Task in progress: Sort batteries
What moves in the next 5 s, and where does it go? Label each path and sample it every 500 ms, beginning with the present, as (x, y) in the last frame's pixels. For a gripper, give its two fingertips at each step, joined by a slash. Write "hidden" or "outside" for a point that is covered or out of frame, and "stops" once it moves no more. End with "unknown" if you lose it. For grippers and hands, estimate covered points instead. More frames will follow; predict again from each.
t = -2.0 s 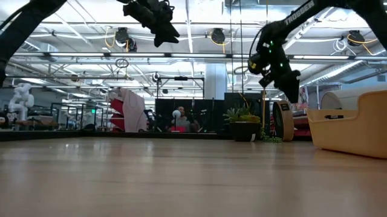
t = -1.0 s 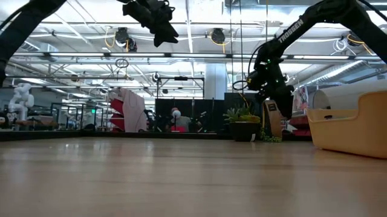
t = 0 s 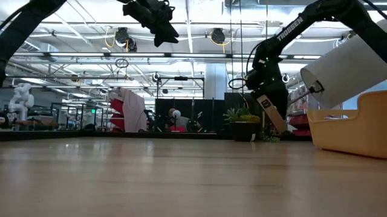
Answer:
table lamp with white shade: (333, 81) (328, 61) (314, 56) (303, 53) (302, 54) (308, 61) (313, 69) (305, 69) (303, 67) (302, 65) (296, 64)
robot's right gripper: (285, 117)/(285, 117) (285, 98)/(285, 98) (278, 101)/(278, 101) (272, 93)/(272, 93) (292, 101)/(291, 101) (312, 115)/(311, 115) (311, 122)/(309, 122) (314, 125)/(310, 125) (308, 123)/(300, 123) (300, 111)/(286, 110) (279, 121)/(271, 120)

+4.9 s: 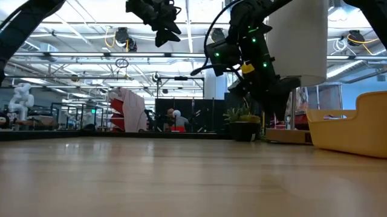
table lamp with white shade: (296, 64) (296, 64) (296, 64) (296, 64) (298, 66) (299, 69) stops
robot's left gripper: (180, 41)/(181, 33) (179, 41)/(180, 34) (179, 41)/(180, 34) (179, 42)/(180, 35) (179, 42)/(180, 35) (179, 42)/(180, 35) (179, 42)/(180, 35) (179, 42)/(180, 35) (186, 31)/(187, 24) outside outside
robot's right gripper: (284, 119)/(274, 116) (249, 129)/(250, 129) (271, 151)/(271, 151) (281, 145)/(281, 145) (283, 143)/(283, 143) (290, 144)/(290, 144) (295, 144)/(295, 144) (272, 126)/(272, 126) (231, 66)/(231, 66) outside outside

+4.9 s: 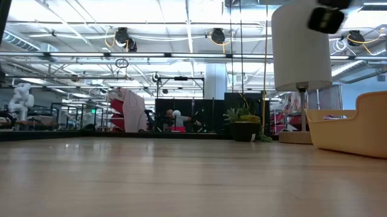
orange plastic basket: hidden hidden hidden hidden hidden hidden (368, 12) (287, 48) (291, 72) (295, 95) (298, 115)
robot's right gripper: (320, 5)/(320, 5) outside outside outside outside outside outside (268, 75)/(268, 75) (271, 121)/(271, 121) (282, 125)/(282, 125) (287, 126)/(287, 126)

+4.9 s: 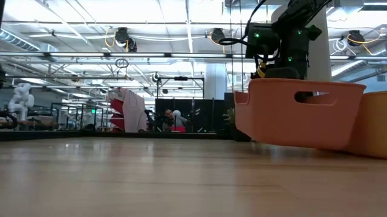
orange plastic basket: (299, 114) (296, 119) (294, 123) stops
robot's left gripper: outside outside outside outside outside outside outside outside outside (129, 12)/outside outside
robot's right gripper: (287, 126)/(287, 126) (288, 125)/(289, 126) (284, 125)/(285, 126) (280, 125)/(280, 125) (266, 78)/(267, 81) outside outside outside outside (305, 21)/(303, 25) (305, 18)/(303, 22)

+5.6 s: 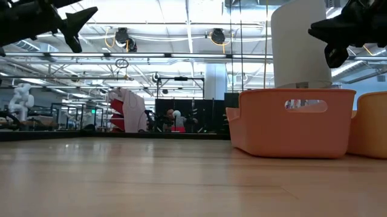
robot's left gripper: (100, 9)/outside (107, 33)/(103, 21) (107, 39)/(104, 27) (105, 68)/(101, 60) (107, 71)/(106, 64) stops
robot's right gripper: (310, 26)/(308, 30) (309, 39)/(307, 42) (304, 50)/(302, 53) (306, 54)/(304, 58) stops

